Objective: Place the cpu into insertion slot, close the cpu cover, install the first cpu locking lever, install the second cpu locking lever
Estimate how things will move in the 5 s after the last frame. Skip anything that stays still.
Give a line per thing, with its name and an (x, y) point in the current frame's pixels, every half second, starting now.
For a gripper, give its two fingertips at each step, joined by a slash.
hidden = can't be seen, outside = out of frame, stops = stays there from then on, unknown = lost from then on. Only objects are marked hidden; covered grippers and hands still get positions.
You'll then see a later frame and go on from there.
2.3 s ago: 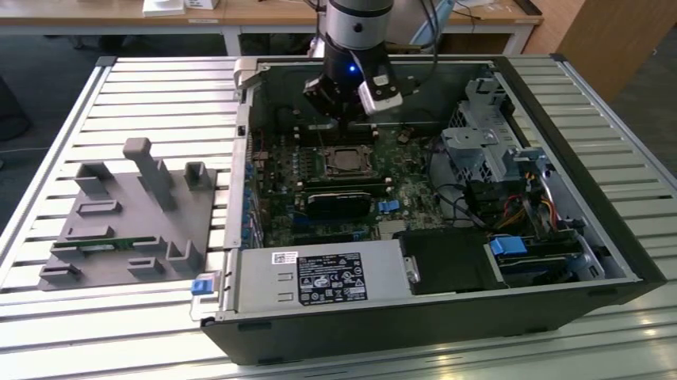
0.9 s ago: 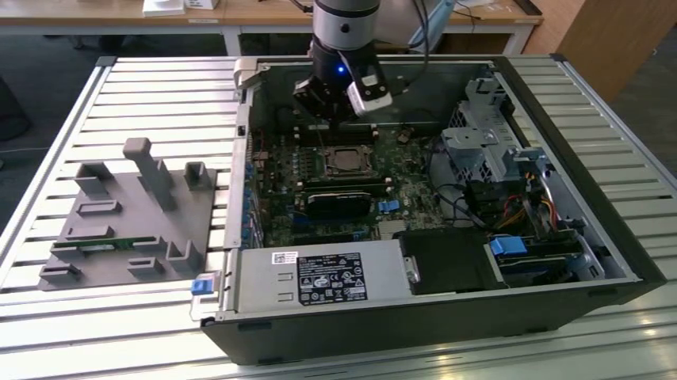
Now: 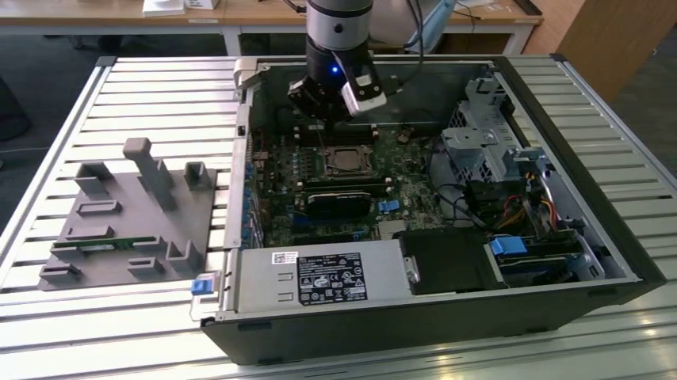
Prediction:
gripper: (329, 140)/(329, 140) (329, 140)/(328, 140) (329, 138)/(328, 138) (327, 138)/(326, 138) (325, 138)/(324, 138) (321, 139)/(321, 139) (317, 139)/(317, 139) (314, 139)/(314, 139) (312, 137)/(312, 137) stops

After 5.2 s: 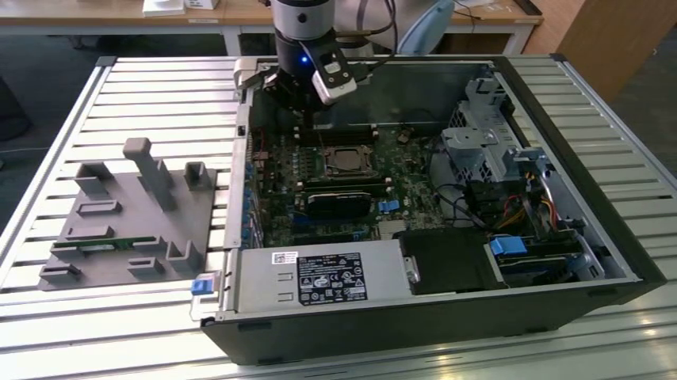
metal cpu locking lever: (320, 137) (320, 137) (323, 136) (328, 137) (334, 137) (340, 139) stops
gripper: (309, 132)/(309, 132) (312, 131)/(311, 131) (317, 131)/(317, 131) (321, 131)/(321, 131) (327, 131)/(326, 131) (334, 132)/(334, 132) (334, 130)/(334, 130) (334, 132)/(333, 132) (337, 134)/(336, 134) stops

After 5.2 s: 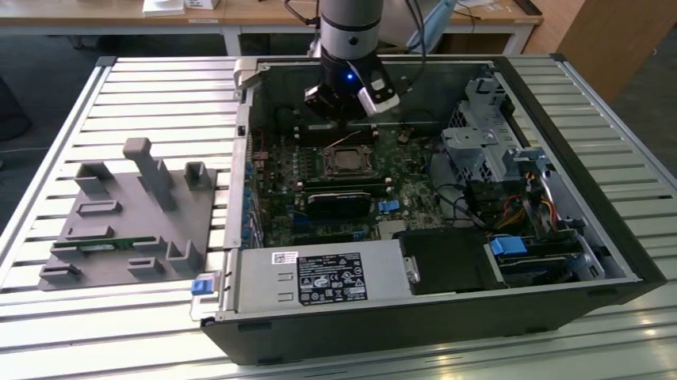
gripper: (341, 138)/(341, 138) (342, 139)/(342, 139) (345, 139)/(345, 139) (346, 139)/(346, 139) (348, 139)/(348, 139) (350, 139)/(350, 140) (351, 140)/(351, 140) (352, 142)/(352, 142) stops

